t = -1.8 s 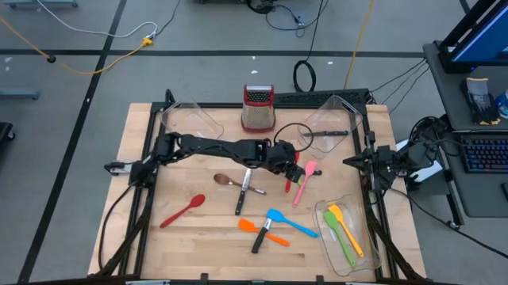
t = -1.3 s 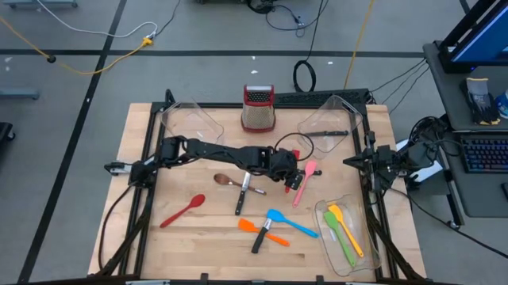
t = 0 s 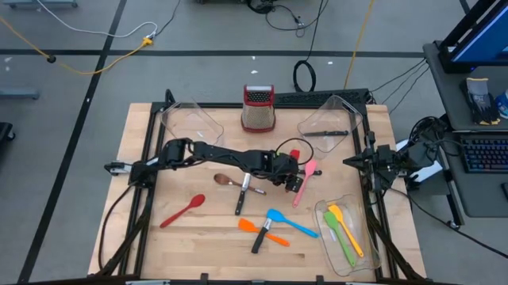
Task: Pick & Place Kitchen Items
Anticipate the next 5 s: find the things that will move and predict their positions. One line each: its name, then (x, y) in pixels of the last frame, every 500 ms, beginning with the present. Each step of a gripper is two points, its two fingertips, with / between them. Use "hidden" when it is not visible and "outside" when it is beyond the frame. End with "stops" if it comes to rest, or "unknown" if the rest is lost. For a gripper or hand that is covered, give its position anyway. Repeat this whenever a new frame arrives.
red silicone spatula: (291, 170) (293, 170) (295, 170) (294, 160) (291, 125) (319, 127) (331, 133) (332, 141) stops
robot's left gripper: (285, 180)/(295, 185) (286, 182)/(296, 185) (290, 183)/(291, 183) (289, 171)/(290, 172) (282, 145)/(283, 146) (306, 145)/(307, 146) (314, 153)/(314, 155) (314, 159)/(314, 161) stops
robot's right gripper: (343, 162)/(343, 162) (343, 162)/(343, 162) (343, 162)/(343, 162) (343, 162)/(343, 162) (341, 163)/(341, 163) (335, 161)/(335, 161) (343, 156)/(343, 151) (335, 155)/(337, 141) (320, 153)/(323, 137) (310, 153)/(311, 138) (312, 143)/(312, 142)

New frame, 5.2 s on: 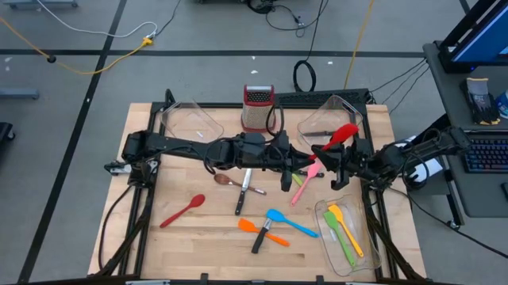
red silicone spatula: (335, 141) (330, 142) (347, 125) (353, 128) (343, 154) (334, 182) (337, 204) (346, 218) (350, 226) stops
robot's left gripper: (314, 162)/(314, 164) (309, 163)/(310, 169) (291, 159)/(297, 171) (281, 147)/(287, 159) (281, 142)/(288, 153) (282, 148)/(289, 159) (285, 155)/(290, 166) (282, 165)/(286, 178) (275, 177)/(277, 191) (252, 183)/(255, 197) (237, 192)/(240, 205)
robot's right gripper: (312, 144)/(312, 143) (311, 143)/(311, 142) (331, 120)/(331, 120) (337, 127)/(337, 127) (325, 156)/(326, 155) (323, 187)/(323, 187) (332, 212)/(332, 212) (342, 227)/(342, 227) (346, 235)/(347, 235) stops

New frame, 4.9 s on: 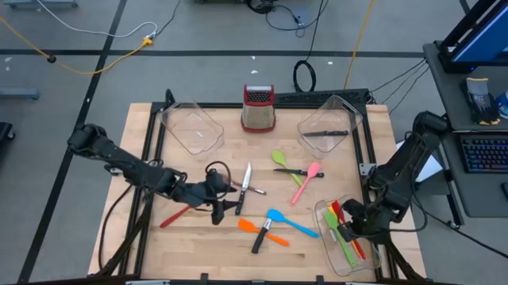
robot's left gripper: (238, 191)/(241, 204) (233, 197)/(236, 210) (232, 200)/(235, 212) (228, 210)/(230, 223) (224, 218)/(224, 232) (222, 222)/(222, 236) (222, 221)/(222, 236) (226, 214)/(227, 228) (230, 203)/(232, 216) (232, 194)/(236, 206) (233, 192)/(236, 204)
robot's right gripper: (346, 237)/(346, 237) (347, 241)/(348, 241) (346, 241)/(347, 241) (345, 242)/(348, 241) (348, 245)/(350, 244) (336, 232)/(336, 232) (315, 206)/(315, 206) (297, 184)/(297, 184) (286, 190)/(286, 190) (288, 211)/(288, 211) (288, 215)/(288, 215)

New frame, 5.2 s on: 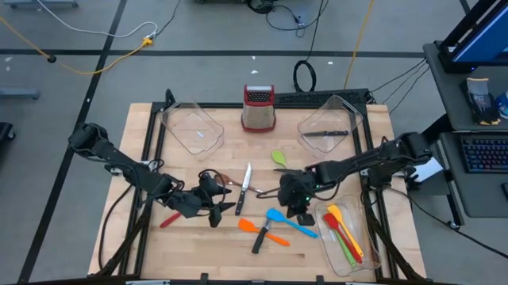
robot's right gripper: (287, 218)/(287, 218) (285, 219)/(284, 218) (284, 217)/(281, 209) (286, 214)/(284, 205) (288, 218)/(285, 209) (287, 225)/(285, 215) (286, 223)/(284, 213) (283, 220)/(282, 209) (285, 219)/(283, 209) (288, 214)/(287, 210) (282, 212)/(282, 212)

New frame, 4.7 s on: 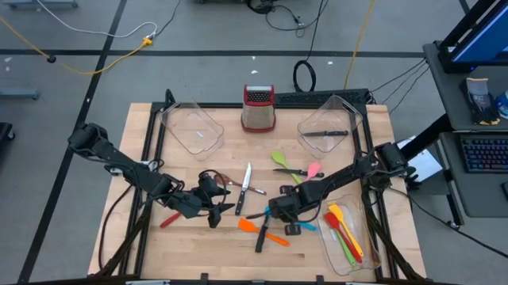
blue silicone spatula: (289, 219) (288, 218) (288, 218) (288, 219) (286, 215) (285, 213) (283, 211) (283, 209) (279, 196) (275, 184) (294, 197)
robot's right gripper: (287, 213)/(287, 211) (280, 210)/(280, 210) (284, 217)/(283, 211) (280, 217)/(280, 209) (282, 213)/(282, 212) (277, 212)/(277, 212) (275, 210)/(275, 210) (275, 209)/(276, 209) (271, 192)/(271, 192) (272, 180)/(272, 180) (286, 195)/(286, 195)

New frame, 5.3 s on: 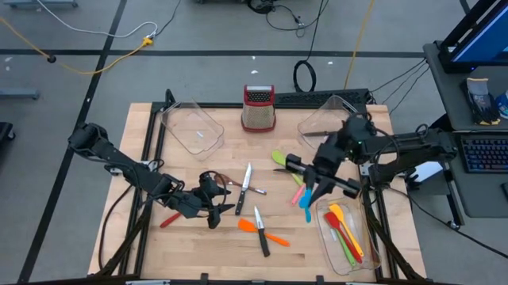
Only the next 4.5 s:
blue silicone spatula: (306, 204) (297, 201) (287, 198) (298, 202) (321, 211) (337, 217) (353, 224) (351, 229) (350, 233) (348, 236)
robot's right gripper: (309, 204)/(309, 204) (312, 204)/(312, 204) (279, 194)/(279, 194) (292, 192)/(292, 192) (320, 212)/(320, 212) (346, 218)/(346, 218) (349, 214)/(349, 214) (342, 216)/(342, 216) (338, 221)/(338, 221) (336, 224)/(336, 224)

